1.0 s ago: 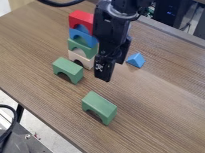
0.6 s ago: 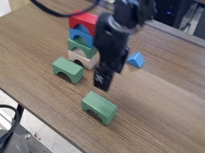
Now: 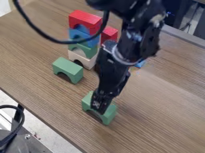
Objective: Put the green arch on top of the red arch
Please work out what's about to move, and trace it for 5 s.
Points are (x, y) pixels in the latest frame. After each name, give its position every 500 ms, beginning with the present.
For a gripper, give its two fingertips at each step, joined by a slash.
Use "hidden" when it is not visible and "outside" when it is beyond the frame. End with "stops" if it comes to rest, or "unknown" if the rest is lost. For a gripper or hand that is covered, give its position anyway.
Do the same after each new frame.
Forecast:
green arch block: (99, 107) (99, 107) (102, 102) (112, 81) (115, 28) (112, 1) (101, 2) (85, 2) (80, 7) (81, 6) (82, 4)
black robot gripper: (97, 112)/(113, 95) (91, 118)/(106, 101) (92, 111)/(105, 97) (101, 88)/(115, 75) (105, 36)/(118, 22) (102, 6)/(114, 0) (92, 7)/(104, 0) (77, 7)/(89, 0) (71, 11)/(84, 0) (72, 10)/(84, 0) (74, 8)/(86, 0)

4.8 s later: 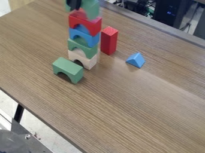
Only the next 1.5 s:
black robot gripper: (73, 9)/(86, 0) (74, 8)/(87, 0) (75, 9)/(88, 0) (74, 12)/(91, 0)

